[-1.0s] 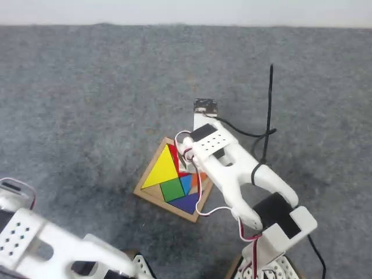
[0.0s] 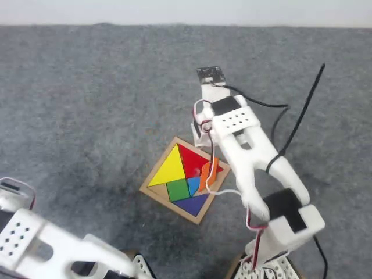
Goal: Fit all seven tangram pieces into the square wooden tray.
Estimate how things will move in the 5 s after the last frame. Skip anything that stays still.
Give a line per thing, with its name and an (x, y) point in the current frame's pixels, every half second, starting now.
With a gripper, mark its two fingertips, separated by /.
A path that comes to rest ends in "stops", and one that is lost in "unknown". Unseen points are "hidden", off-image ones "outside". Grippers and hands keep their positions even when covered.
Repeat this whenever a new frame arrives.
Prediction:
orange parallelogram piece: (209, 174) (208, 176) (211, 194) (211, 194) hidden hidden (207, 183) stops
left gripper: outside outside outside outside outside outside outside outside (100, 158)/(106, 157) (105, 166)/(111, 165) (113, 176)/(118, 177)
right gripper: (209, 146)/(214, 145) (213, 164)/(218, 162) (213, 179)/(219, 177) (216, 191)/(221, 188) (208, 206)/(211, 201) (202, 195)/(205, 191) (206, 185)/(210, 181) (210, 179)/(214, 175) (237, 166)/(242, 164) (256, 167)/(261, 165) (257, 178)/(263, 176)

